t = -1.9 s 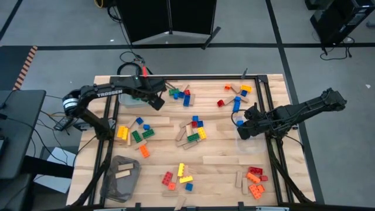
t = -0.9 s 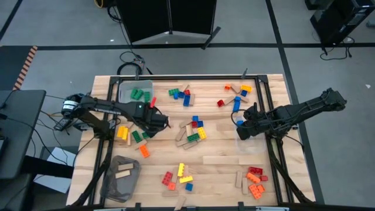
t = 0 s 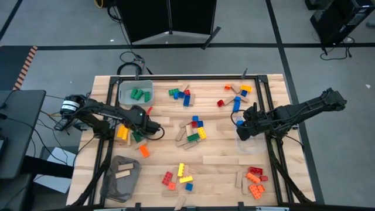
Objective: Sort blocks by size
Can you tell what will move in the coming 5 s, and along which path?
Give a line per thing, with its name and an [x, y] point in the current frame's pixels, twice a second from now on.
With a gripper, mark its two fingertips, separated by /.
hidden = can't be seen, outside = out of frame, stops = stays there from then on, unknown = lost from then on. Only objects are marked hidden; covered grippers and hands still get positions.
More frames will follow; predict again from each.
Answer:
robot's left gripper: [126, 118]/[131, 122] [131, 108]/[136, 112] [152, 106]/[156, 110] [160, 103]/[164, 107] [167, 116]/[170, 121] [154, 116]/[157, 121] [129, 103]/[133, 106] [128, 101]/[133, 104] [128, 101]/[133, 103] [130, 99]/[135, 101] [131, 98]/[135, 101]
robot's right gripper: [237, 128]/[243, 123] [237, 126]/[243, 122] [235, 124]/[241, 120] [235, 124]/[241, 120] [225, 116]/[229, 112] [218, 99]/[224, 95] [209, 91]/[216, 87] [212, 98]/[220, 94] [216, 106]/[225, 100] [217, 106]/[222, 103] [224, 102]/[228, 99]

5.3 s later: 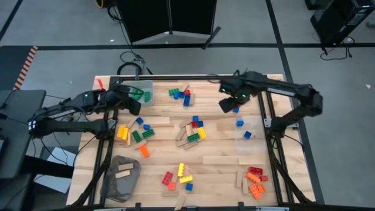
robot's left gripper: [133, 99]/[138, 101] [135, 100]/[139, 102] [135, 101]/[139, 103] [135, 102]/[141, 106] [134, 102]/[141, 106] [135, 103]/[141, 107] [134, 103]/[140, 108] [130, 109]/[137, 112] [125, 117]/[132, 121] [129, 119]/[135, 124] [128, 120]/[133, 125]
robot's right gripper: [233, 106]/[238, 104] [239, 124]/[245, 122] [239, 130]/[245, 128] [235, 129]/[245, 126] [236, 120]/[246, 116] [215, 104]/[221, 97] [210, 98]/[211, 91] [210, 105]/[212, 99] [211, 108]/[211, 102] stops

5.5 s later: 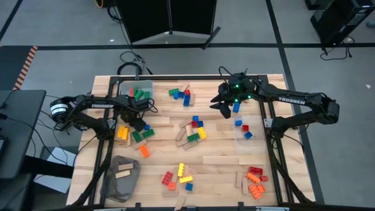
robot's left gripper: [130, 122]/[133, 124] [131, 117]/[134, 119] [130, 123]/[133, 124] [130, 154]/[134, 155] [125, 178]/[129, 179] [123, 183]/[128, 185] [124, 184]/[129, 186] [124, 184]/[129, 186] [123, 183]/[129, 185] [123, 182]/[127, 185] [119, 166]/[125, 169]

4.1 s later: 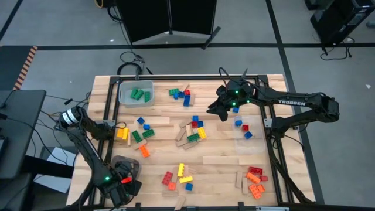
robot's left gripper: [123, 183]/[129, 185] [122, 181]/[127, 184] [124, 161]/[128, 165] [141, 124]/[145, 129] [156, 104]/[159, 109] [165, 100]/[168, 106] [147, 99]/[150, 104] stops
robot's right gripper: [206, 112]/[208, 108] [206, 112]/[208, 108] [206, 112]/[208, 108] [207, 112]/[207, 108] [202, 99]/[204, 93] [203, 101]/[205, 94] [195, 93]/[200, 85] [181, 90]/[189, 83] [191, 93]/[201, 90] [190, 102]/[198, 100] [195, 102]/[203, 98]

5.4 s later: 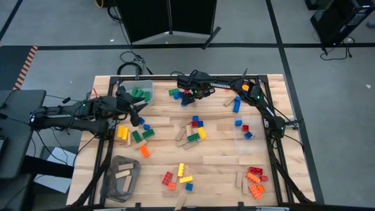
wooden block: [192, 100] [192, 100] hidden hidden hidden [199, 103] [195, 99] [191, 94] stops
robot's left gripper: [146, 99]/[148, 104] [146, 99]/[148, 104] [145, 99]/[148, 104] [146, 99]/[148, 104] [147, 96]/[149, 101] [154, 95]/[157, 99] [173, 96]/[175, 100] [183, 91]/[186, 94] [190, 88]/[194, 91] [192, 87]/[194, 88] [191, 86]/[193, 88]
robot's right gripper: [194, 101]/[203, 97] [191, 104]/[199, 102] [192, 104]/[196, 103] [193, 107]/[197, 105] [199, 101]/[203, 98] [199, 108]/[201, 105] [189, 107]/[191, 102] [190, 98]/[193, 93] [191, 97]/[194, 92] [192, 97]/[194, 92] [195, 98]/[200, 90]

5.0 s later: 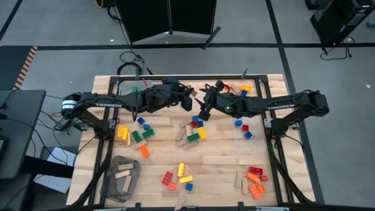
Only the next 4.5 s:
wooden block: [192, 91] [175, 90] hidden hidden hidden hidden hidden hidden hidden hidden
robot's left gripper: [191, 86]/[193, 88] [168, 88]/[170, 89] [147, 119]/[149, 119] [135, 153]/[137, 154] [120, 173]/[122, 174] [125, 181]/[127, 182] [121, 179]/[130, 181] [121, 179]/[130, 182] [121, 181]/[129, 183] [119, 176]/[128, 178]
robot's right gripper: [195, 98]/[200, 90] [208, 97]/[213, 89] [206, 98]/[210, 90] [206, 98]/[210, 91] stops

